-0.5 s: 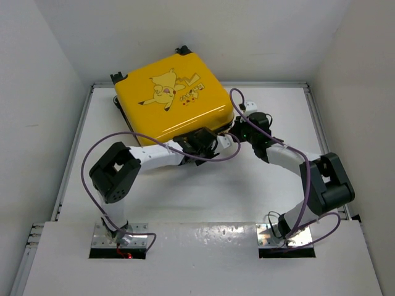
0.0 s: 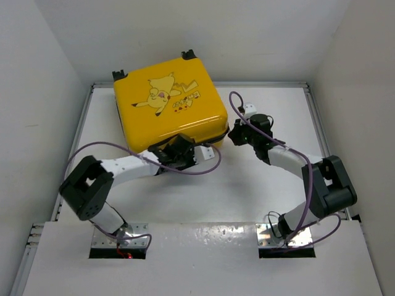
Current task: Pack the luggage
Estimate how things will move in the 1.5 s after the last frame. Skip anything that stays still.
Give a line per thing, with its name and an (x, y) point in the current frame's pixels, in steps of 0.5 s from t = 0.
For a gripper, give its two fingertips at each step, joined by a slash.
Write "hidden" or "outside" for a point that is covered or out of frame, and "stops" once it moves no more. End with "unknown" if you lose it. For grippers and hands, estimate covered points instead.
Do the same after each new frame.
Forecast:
yellow Pikachu suitcase: (170, 106) (166, 104) (162, 103) (160, 102)
robot's left gripper: (187, 160)/(187, 161) (172, 158)/(172, 159) (165, 144)/(170, 165) (149, 106)/(168, 122)
robot's right gripper: (230, 134)/(230, 134) (219, 127)/(219, 127) (223, 119)/(234, 116) (254, 122)/(274, 117)

